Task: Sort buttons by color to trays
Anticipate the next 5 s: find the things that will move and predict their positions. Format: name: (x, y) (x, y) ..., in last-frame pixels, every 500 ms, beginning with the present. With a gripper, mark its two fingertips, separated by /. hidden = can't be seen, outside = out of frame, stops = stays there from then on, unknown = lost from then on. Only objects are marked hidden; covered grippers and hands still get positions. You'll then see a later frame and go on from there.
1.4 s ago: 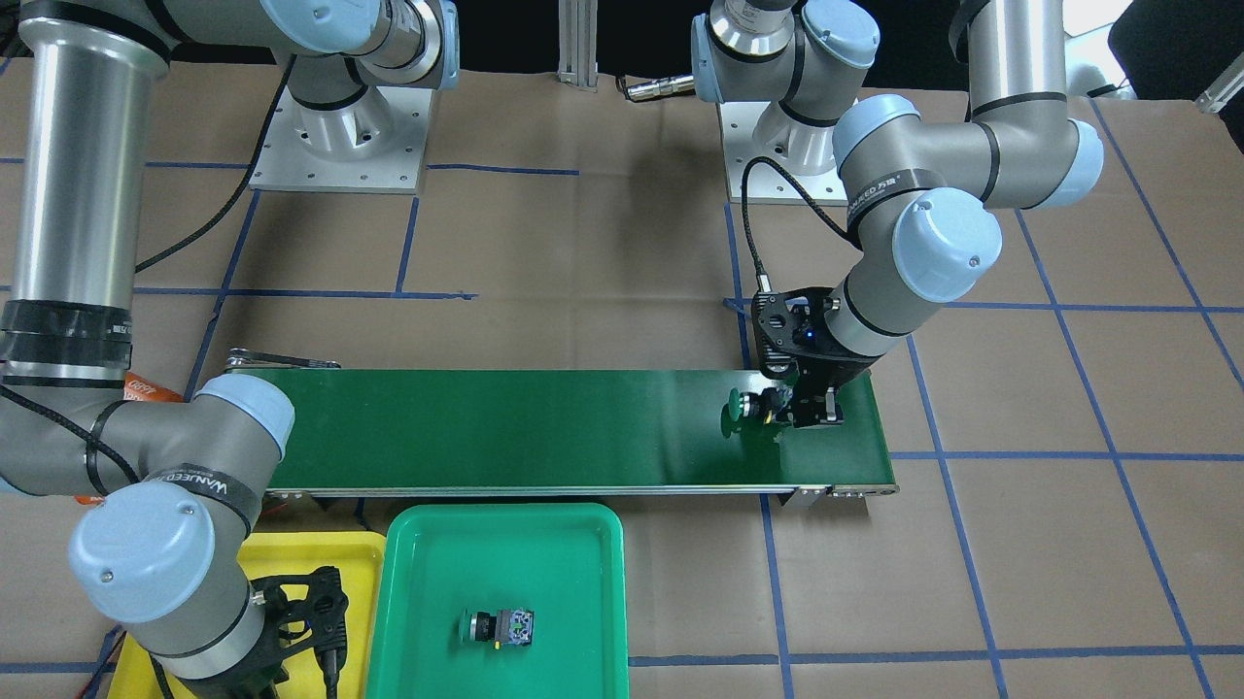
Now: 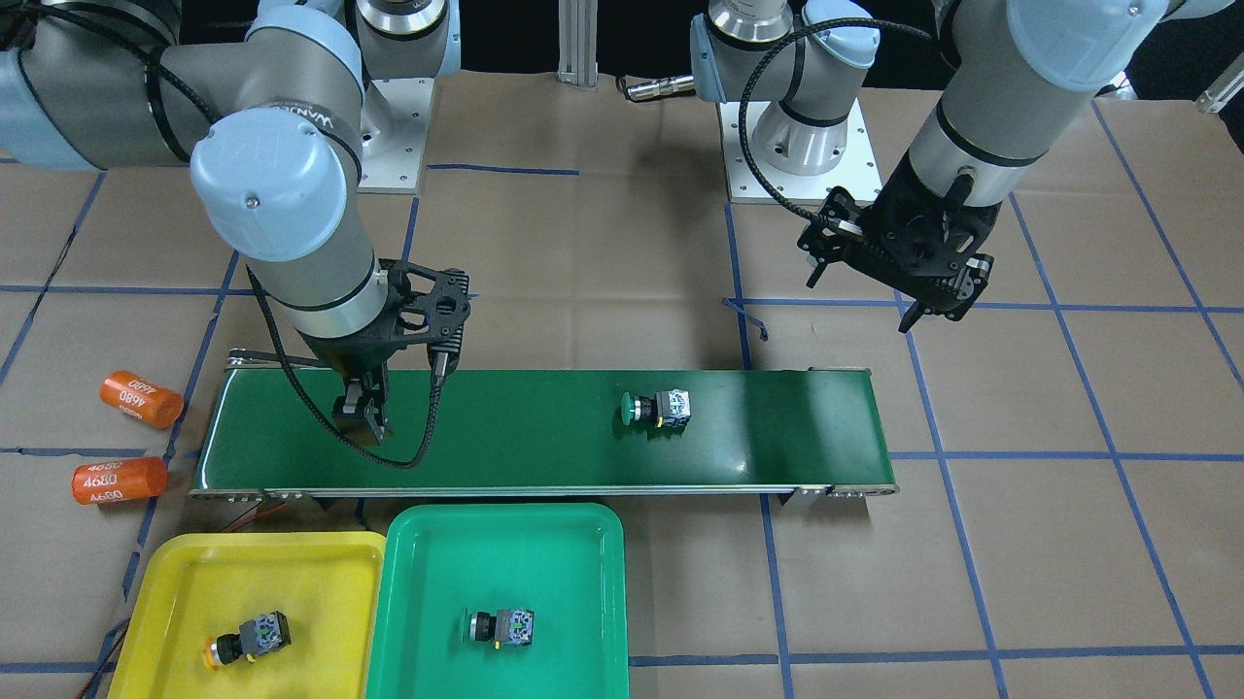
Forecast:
green push button: (657, 410) (614, 410) (576, 410) (528, 416) (480, 422) (439, 440) (434, 513) (450, 577) (470, 638) (490, 697) (490, 697)
robot's left gripper: (896, 323)/(813, 283) (878, 292)/(789, 283) (861, 272)/(772, 274) (863, 270)/(773, 272) (867, 271)/(777, 274) (871, 269)/(781, 272) stops
robot's right gripper: (401, 351)/(387, 430) (480, 348)/(465, 421) (552, 353)/(542, 420) (550, 363)/(550, 427) (519, 386)/(517, 434) (464, 417)/(461, 447) (459, 483)/(454, 517) (489, 630)/(485, 671) (509, 677)/outside (495, 605)/outside (438, 434)/(372, 515)

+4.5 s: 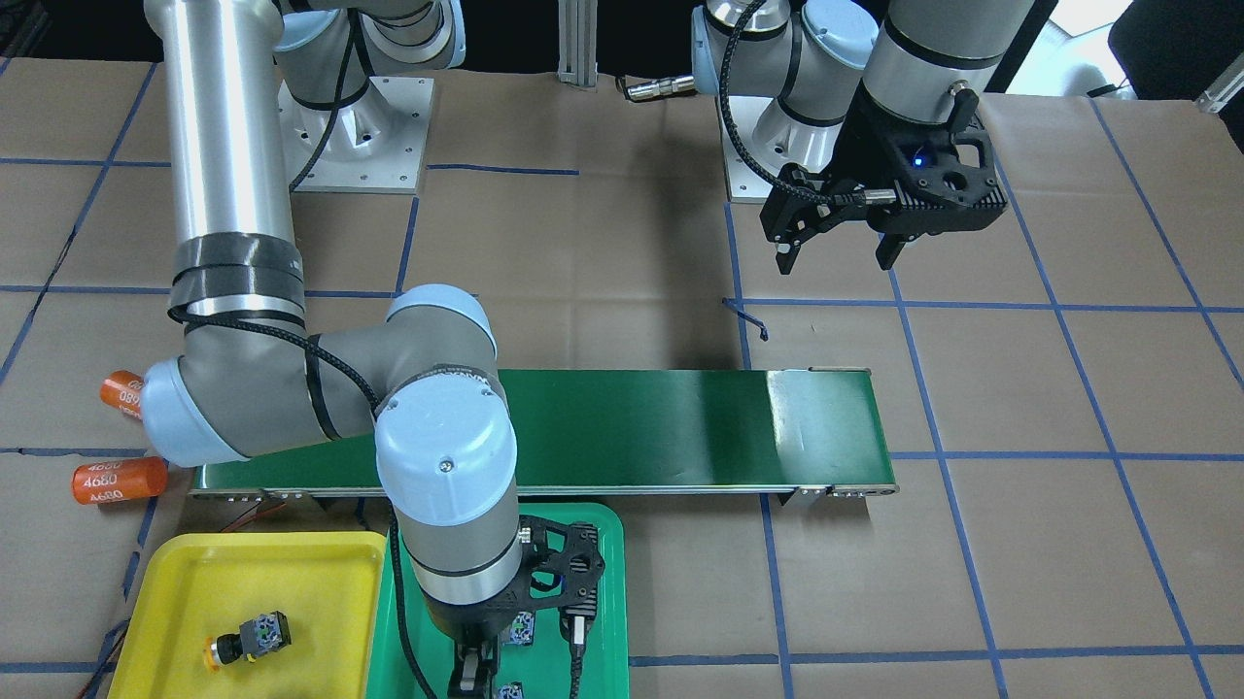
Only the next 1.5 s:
robot's right gripper: (496, 609)/outside (441, 441)/(377, 523) (360, 274)/(258, 312) (347, 232)/(241, 241)

